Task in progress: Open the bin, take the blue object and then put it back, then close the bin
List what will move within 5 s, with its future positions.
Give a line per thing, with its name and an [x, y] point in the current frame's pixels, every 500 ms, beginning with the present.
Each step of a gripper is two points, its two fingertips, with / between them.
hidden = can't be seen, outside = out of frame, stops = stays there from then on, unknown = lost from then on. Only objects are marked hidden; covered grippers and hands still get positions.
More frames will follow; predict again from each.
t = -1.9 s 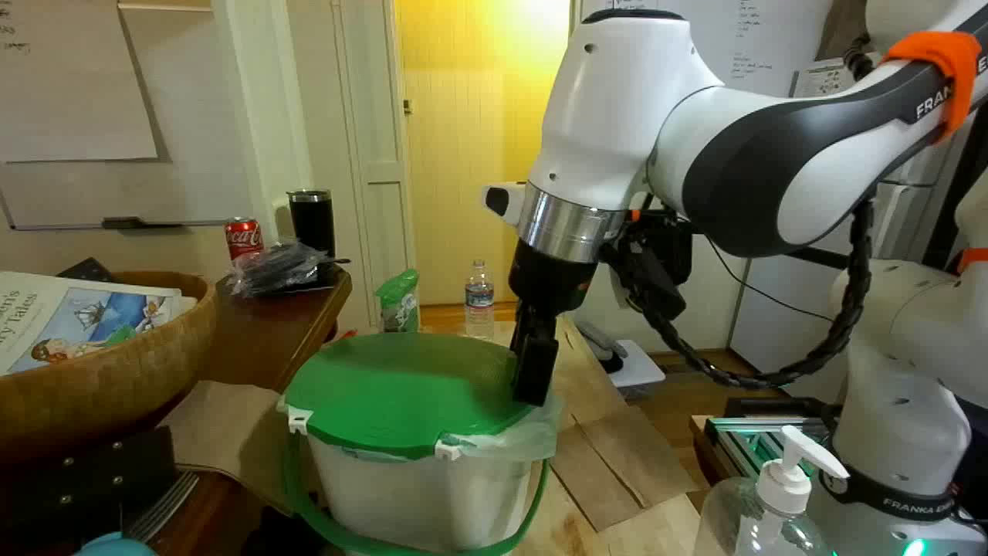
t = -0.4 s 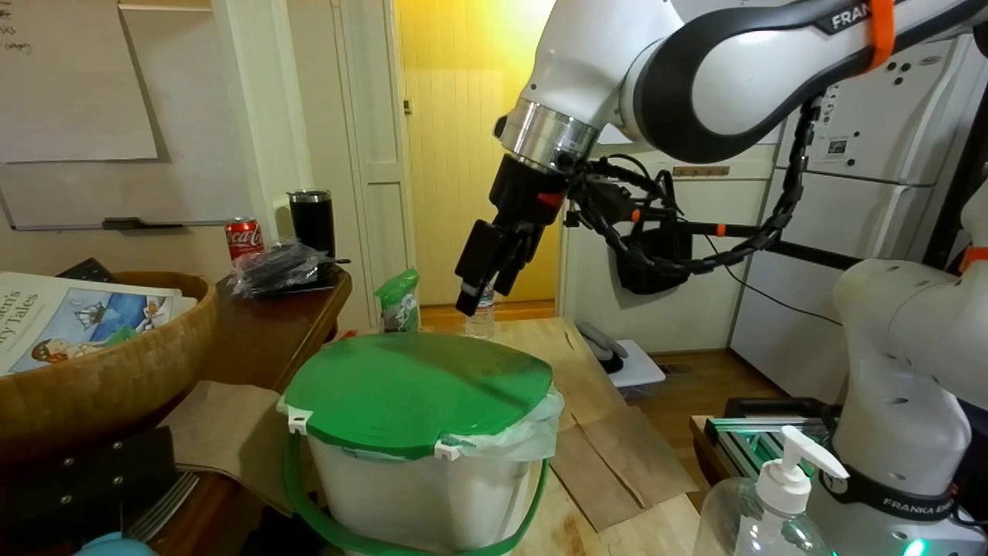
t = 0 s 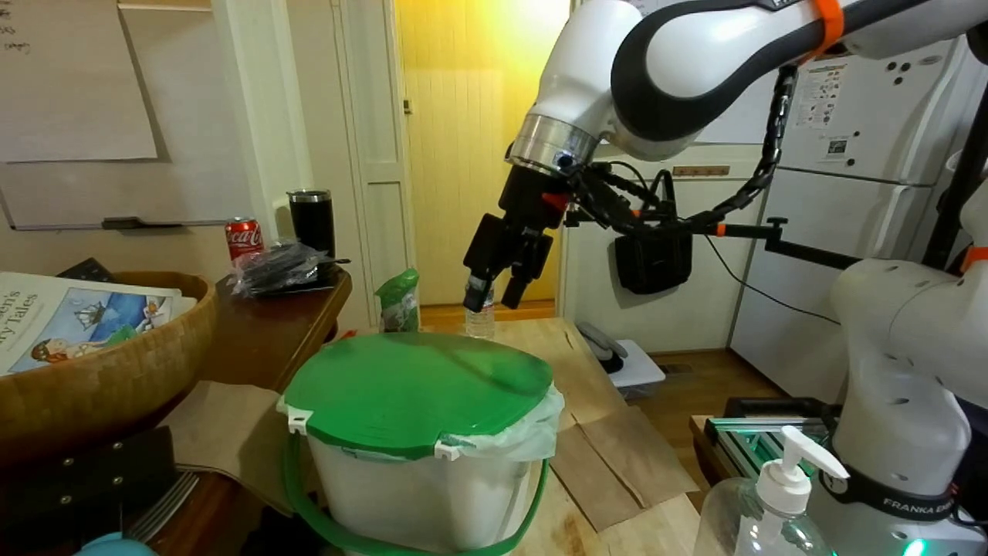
gripper: [507, 307]/[473, 311] [516, 317]/[492, 312] [530, 328]/[517, 320] [529, 329]/[516, 318] [521, 327]/[501, 298] [531, 343]/[508, 309] [525, 347]/[507, 309] [516, 354]/[503, 314] [503, 362]/[492, 319] [493, 361]/[483, 316] [486, 355]/[476, 309]

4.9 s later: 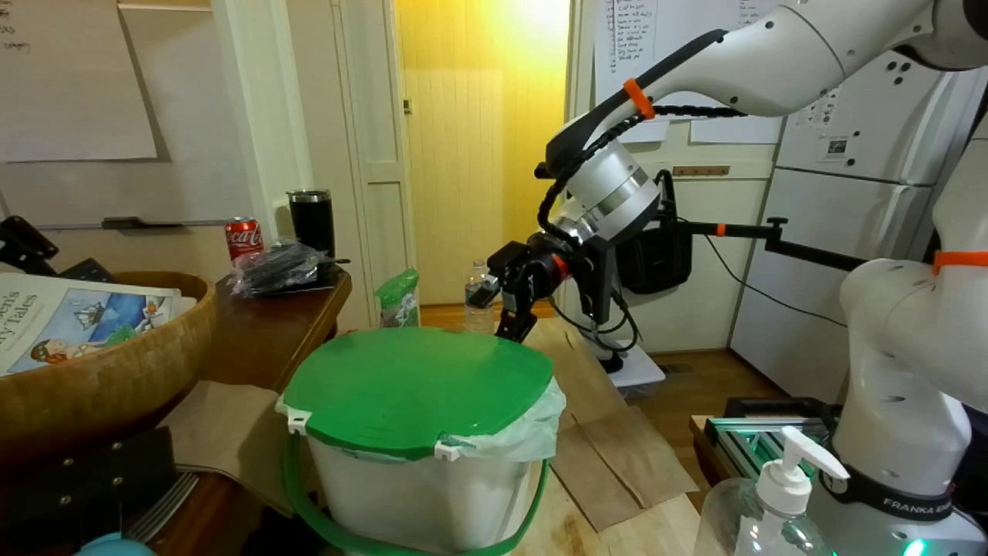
green bin lid: [417, 386] [415, 372] [412, 352] [409, 331] [402, 316] [396, 310] [388, 304] [375, 301] stops
fairy tale book: [69, 323] [72, 324] [72, 326] [68, 326] [25, 310] [11, 315] [22, 312] stops
brown paper bag: [244, 443] [244, 443] [244, 443] [244, 443] [244, 443] [244, 443] [244, 443] [252, 453] [269, 471] stops
gripper: [488, 357]/[478, 311] [470, 332]/[463, 283] [448, 296]/[446, 241] [421, 268]/[426, 204] [390, 242]/[402, 166] [366, 221]/[382, 136] [345, 223]/[362, 132] [317, 223]/[336, 121] [309, 221]/[328, 119] [326, 211]/[345, 120] [347, 163]/[370, 71]

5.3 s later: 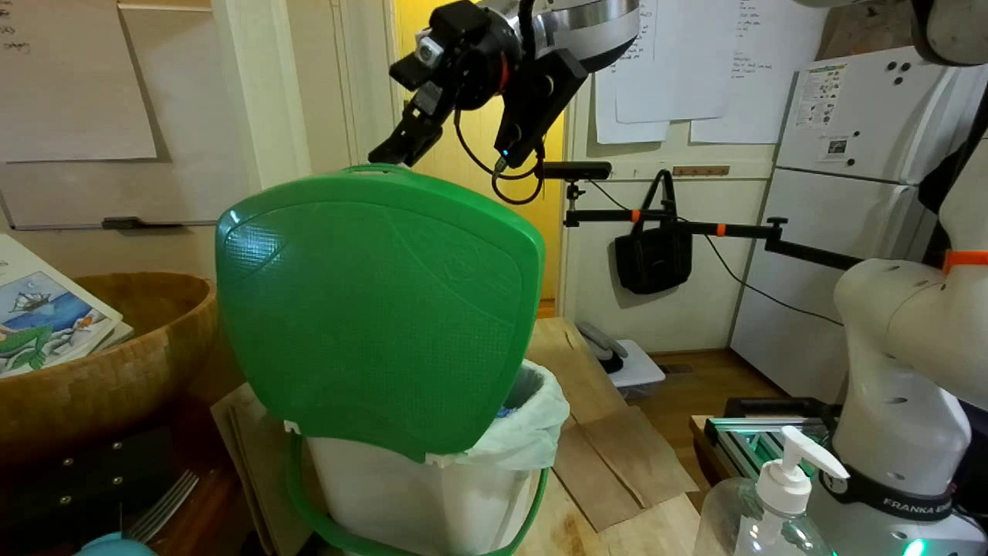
blue striped cloth: [469, 411] [469, 411] [469, 411] [469, 411] [469, 411] [469, 411] [463, 411] hidden [474, 358] [506, 328] [539, 309]
fairy tale book: [23, 314] [23, 314] [23, 314] [23, 314] [23, 312] [20, 303] [3, 222] hidden hidden hidden hidden
gripper: [379, 167]/[402, 90] [433, 213]/[456, 174] [443, 280]/[464, 273] [439, 321]/[465, 330] [415, 335]/[443, 355] [406, 358]/[435, 381] [410, 390]/[425, 403] [424, 386]/[425, 386] [449, 316]/[450, 316] [495, 268]/[496, 268] [526, 259]/[527, 259]

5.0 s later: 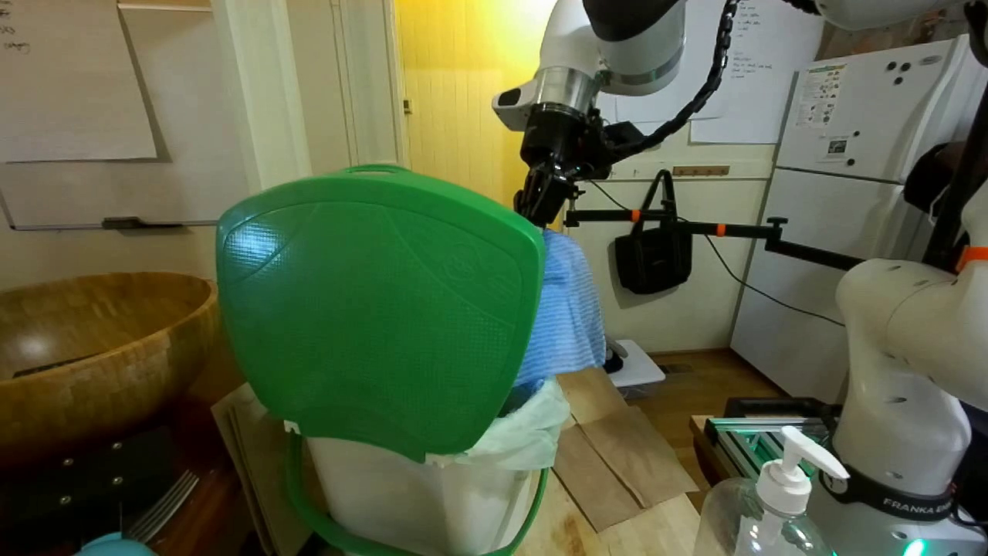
blue striped cloth: [539, 309] [554, 304] [567, 302] [574, 299] [578, 295] [574, 294] [548, 306] [536, 324] [540, 345] [537, 379] [533, 391]
gripper: [526, 259]/[527, 259] [544, 257]/[544, 257] [560, 261]/[561, 261] [569, 258]/[570, 259] [574, 255]/[574, 255] [574, 251]/[574, 251] [535, 265]/[535, 265] [509, 281]/[509, 281] [518, 309]/[518, 309] [528, 321]/[526, 319] [532, 319]/[529, 315]

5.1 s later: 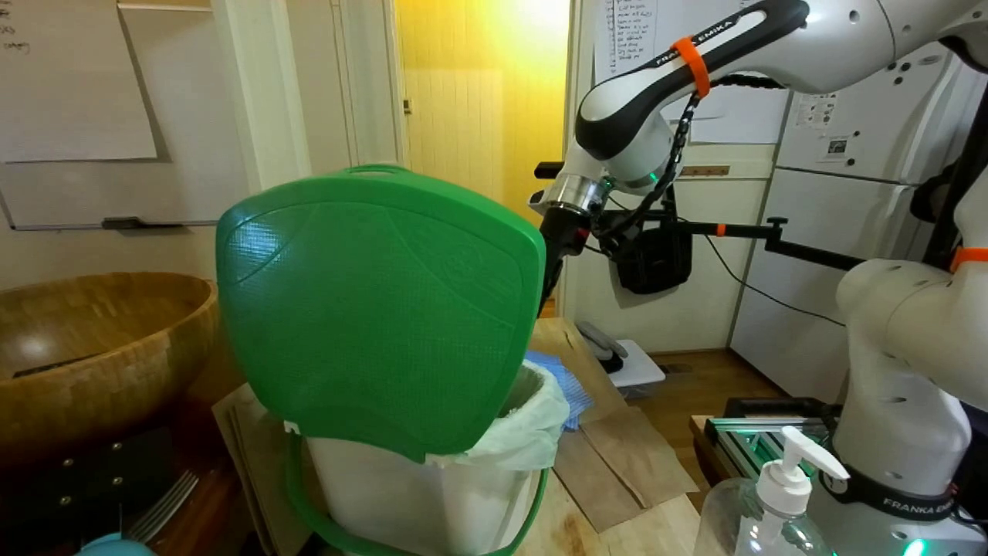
blue striped cloth: [533, 392] [533, 392] [533, 392] [533, 393] [533, 393] [525, 397] hidden hidden hidden hidden [485, 357]
gripper: [533, 318]/[530, 314] [538, 316]/[530, 317] [537, 318]/[529, 320] [525, 330]/[506, 336] [520, 364]/[494, 372] [516, 390]/[487, 399] [506, 404]/[475, 415] [506, 411]/[479, 426] [502, 413]/[491, 422] [496, 399]/[492, 402] [490, 369]/[486, 372]

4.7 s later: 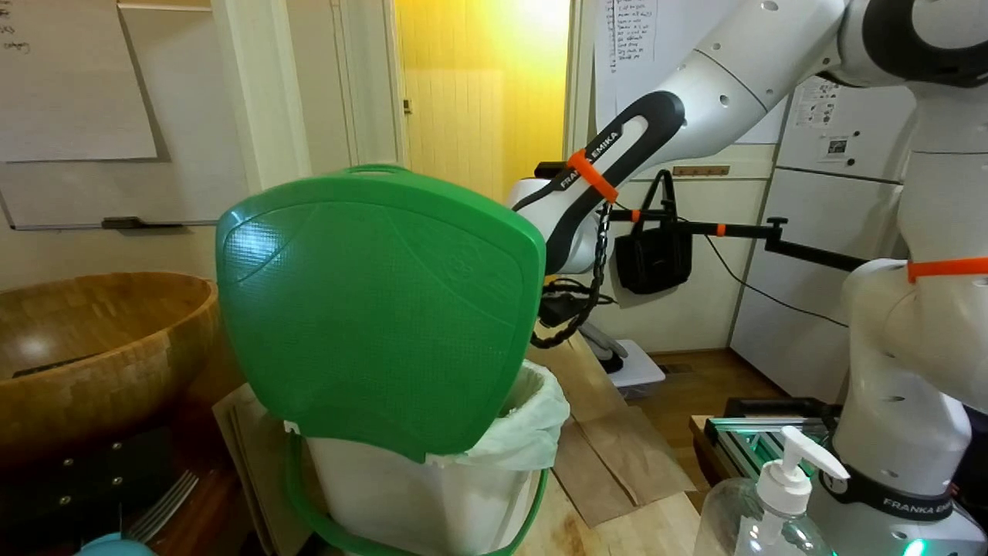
blue striped cloth: hidden [485, 357] hidden hidden hidden hidden [464, 388] [467, 408] stops
gripper: [496, 391]/[491, 394] [486, 355]/[482, 358] [472, 312]/[468, 313] [441, 257]/[438, 257] [406, 256]/[404, 252] [428, 318]/[428, 314] [442, 387]/[442, 386] [458, 413]/[462, 418] [440, 388]/[451, 403] [436, 352]/[447, 362] [434, 310]/[444, 310]

